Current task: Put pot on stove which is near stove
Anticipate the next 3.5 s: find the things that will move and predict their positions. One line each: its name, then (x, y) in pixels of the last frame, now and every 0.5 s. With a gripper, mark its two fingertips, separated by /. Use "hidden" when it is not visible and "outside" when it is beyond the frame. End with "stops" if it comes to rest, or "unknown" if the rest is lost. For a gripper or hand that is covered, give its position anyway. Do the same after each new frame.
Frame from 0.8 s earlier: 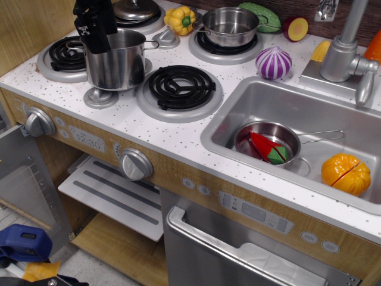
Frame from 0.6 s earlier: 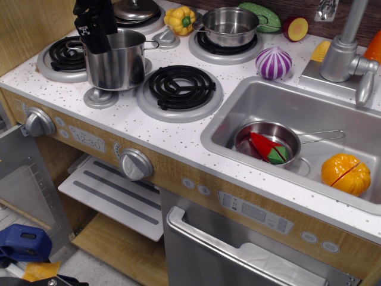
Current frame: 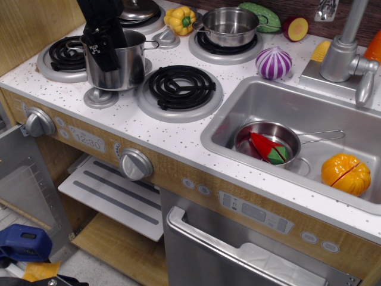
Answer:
tall steel pot: (114, 60) (115, 59) (114, 58) (109, 53) (99, 44) (92, 41) (85, 37) (79, 35)
black robot gripper: (112, 70)/(122, 51) (113, 67)/(119, 54) (112, 65)/(115, 57) (106, 63)/(109, 56) (92, 54)/(96, 47) (80, 48)/(85, 41) (68, 43)/(74, 34) (58, 39)/(65, 29)

